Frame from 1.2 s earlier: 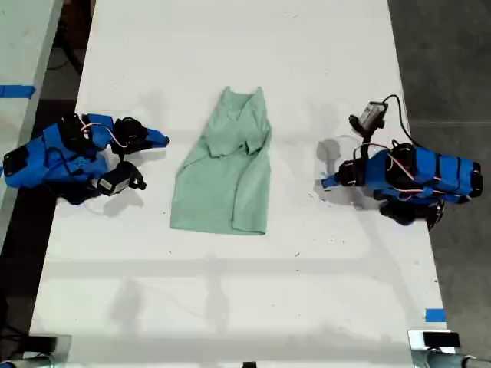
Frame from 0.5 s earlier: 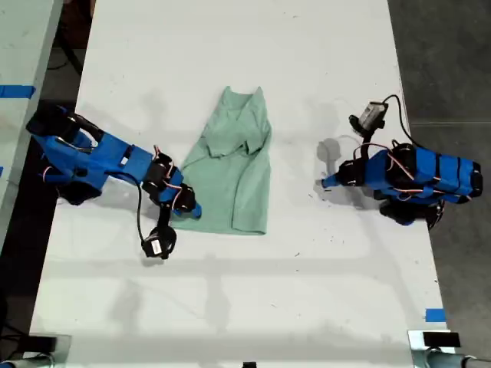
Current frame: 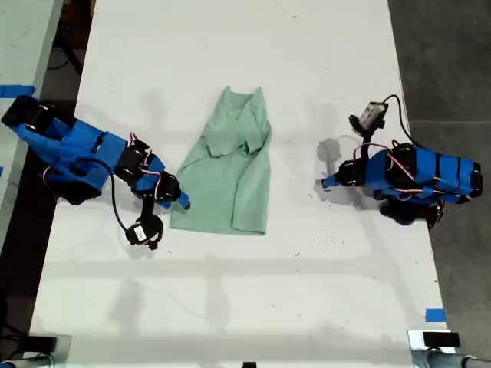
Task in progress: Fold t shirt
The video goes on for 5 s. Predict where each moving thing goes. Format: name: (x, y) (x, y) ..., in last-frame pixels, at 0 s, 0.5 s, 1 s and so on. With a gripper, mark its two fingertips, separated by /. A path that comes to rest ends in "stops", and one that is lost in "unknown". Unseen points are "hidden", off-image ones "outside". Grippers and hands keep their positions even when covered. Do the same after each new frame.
robot's left gripper: (177, 209)/(187, 209) (183, 211)/(193, 211) (180, 208)/(180, 208) (177, 200)/(178, 200) (207, 207)/(207, 207) (225, 216)/(234, 218) (210, 186)/(217, 187) (175, 163)/(175, 163) (167, 147)/(167, 147) (167, 147)/(167, 147) (170, 158)/(172, 155)

